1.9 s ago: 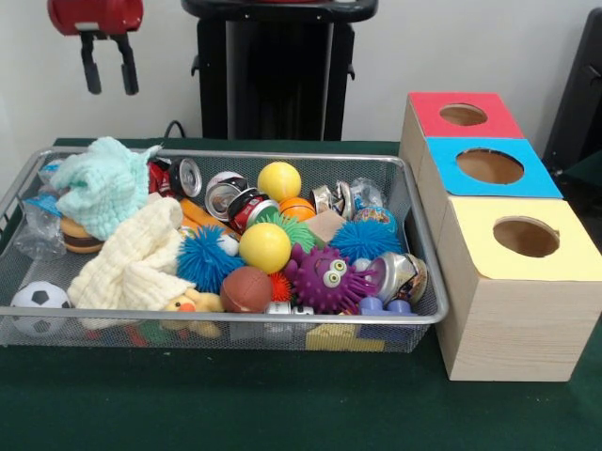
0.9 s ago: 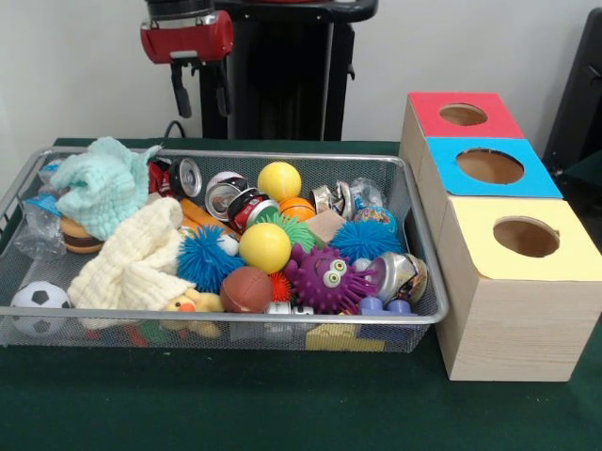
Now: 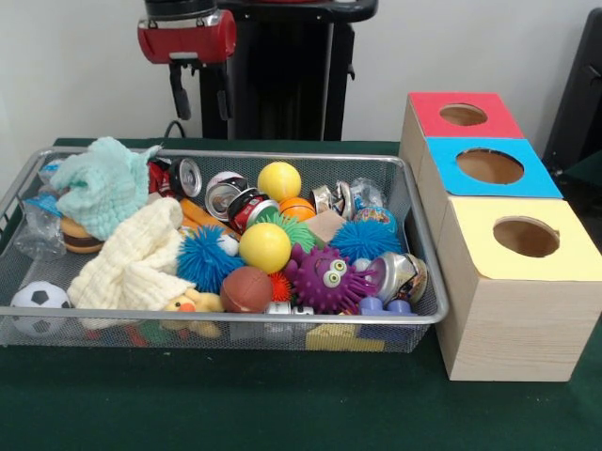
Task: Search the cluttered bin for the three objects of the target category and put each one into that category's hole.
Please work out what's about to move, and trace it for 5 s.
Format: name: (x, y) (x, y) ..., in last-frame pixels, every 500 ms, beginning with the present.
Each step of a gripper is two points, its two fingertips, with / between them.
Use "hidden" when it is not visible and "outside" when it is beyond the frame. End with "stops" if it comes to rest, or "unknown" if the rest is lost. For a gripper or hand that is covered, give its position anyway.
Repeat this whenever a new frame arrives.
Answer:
gripper: (219, 118)/(187, 119) (206, 123)/(174, 122) (206, 134)/(172, 133) (195, 148)/(160, 146) (184, 160)/(148, 157) (168, 193)/(131, 190) (141, 232)/(104, 228) (135, 262)/(98, 257) (135, 276)/(101, 271) (107, 307)/(75, 301) (83, 323)/(83, 323)

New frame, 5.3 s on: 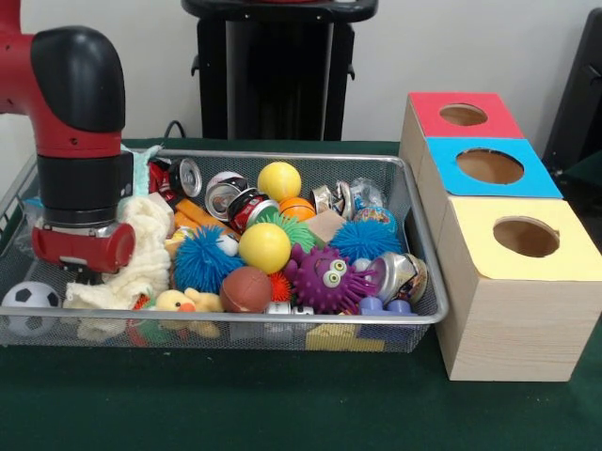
cream cloth: (120, 268) (126, 264) (137, 254) (140, 240) (136, 242) (134, 246) (134, 249) (131, 253) (130, 254) (135, 245) (140, 214)
mint green cloth: (105, 185) (105, 185) (105, 185) (103, 182) (100, 177) (100, 173) (103, 173) (100, 177) (100, 178) (102, 172) (108, 161)
gripper: (87, 325)/(87, 325) (94, 316)/(94, 316) (110, 288)/(110, 288) (121, 251)/(117, 250) (140, 223)/(110, 219) (158, 199)/(129, 195) (165, 215)/(137, 211) (144, 221)/(138, 220) (141, 221)/(141, 221) (148, 215)/(148, 215) (154, 147)/(154, 147)

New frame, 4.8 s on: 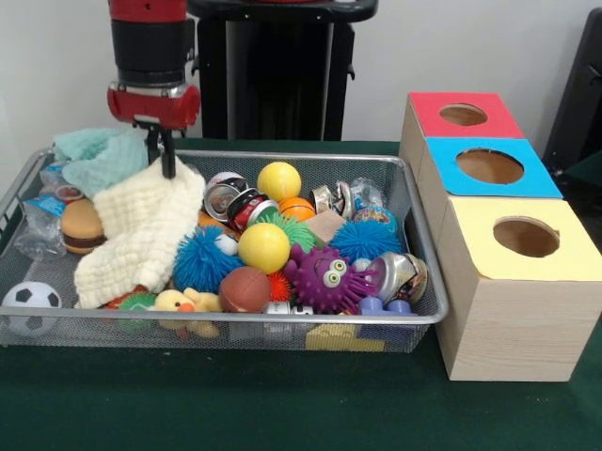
cream cloth: (143, 231) (134, 189) (139, 177) (145, 156) (162, 132) (166, 134) (178, 147) (189, 169) (191, 171) (196, 175) (196, 175)
mint green cloth: (106, 163) (111, 157) (113, 153) (122, 141) (149, 125) (152, 126) (158, 132) (150, 144) stops
gripper: (158, 171)/(158, 171) (139, 123)/(139, 123) (142, 109)/(142, 109) (146, 86)/(146, 86) (163, 61)/(163, 61) (168, 64)/(168, 64) (191, 86)/(172, 84) (201, 108)/(175, 104) (215, 130)/(189, 127) (228, 143)/(199, 139) (222, 137)/(191, 132)

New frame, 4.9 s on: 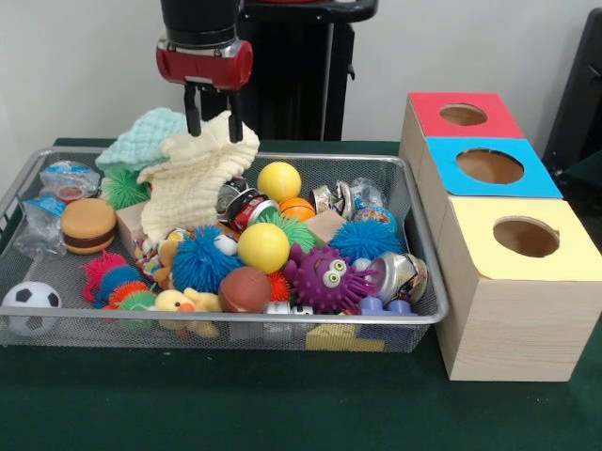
gripper: (225, 139)/(195, 135) (203, 134)/(172, 129) (182, 164)/(150, 157) (175, 213)/(141, 206) (168, 229)/(134, 221) (161, 240)/(129, 232) (143, 263)/(112, 254) (134, 273)/(104, 264) (163, 251)/(136, 244) (166, 251)/(139, 244) (165, 266)/(139, 259)

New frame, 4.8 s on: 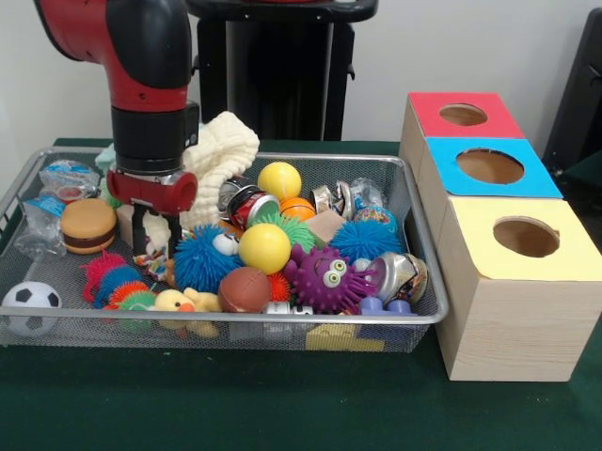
cream cloth: (196, 179) (196, 180) (197, 180) (198, 180) (200, 179) (202, 171) (203, 168) (208, 168) (224, 167) (244, 162) (264, 153)
multicolored candy wrapper: (160, 257) (160, 258) (163, 257) (166, 255) (171, 251) (194, 219) (217, 192) (238, 179) (270, 160) (304, 137) (325, 114)
gripper: (166, 260)/(140, 253) (164, 271)/(139, 263) (156, 268)/(153, 267) (156, 268)/(155, 268) (160, 267)/(160, 267) (185, 235)/(184, 234) (207, 202)/(206, 202) (230, 190)/(229, 190) (255, 176)/(254, 176) (294, 152)/(293, 152) (325, 123)/(324, 123)

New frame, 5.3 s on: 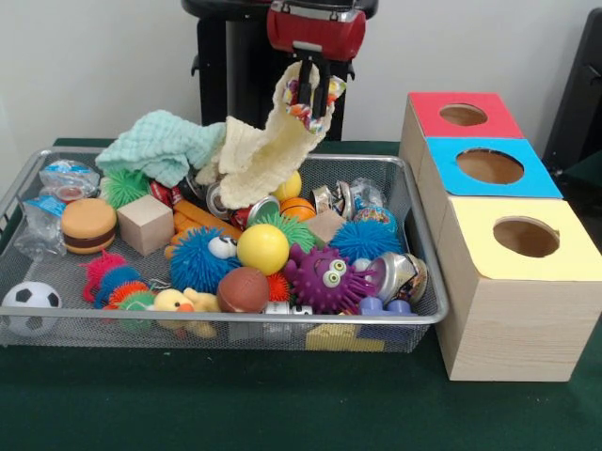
cream cloth: (264, 150) (271, 139) (284, 124) (280, 115) (258, 134) (267, 166) stops
multicolored candy wrapper: (314, 102) (306, 76) (303, 39) (289, 20) (229, 50) (185, 216) stops
gripper: (304, 112)/(304, 112) (292, 86)/(291, 86) (293, 48)/(292, 48) (278, 29)/(277, 28) (235, 45)/(226, 42) (225, 76)/(197, 68) (230, 109)/(202, 102) (244, 140)/(216, 134) (240, 150)/(213, 146) stops

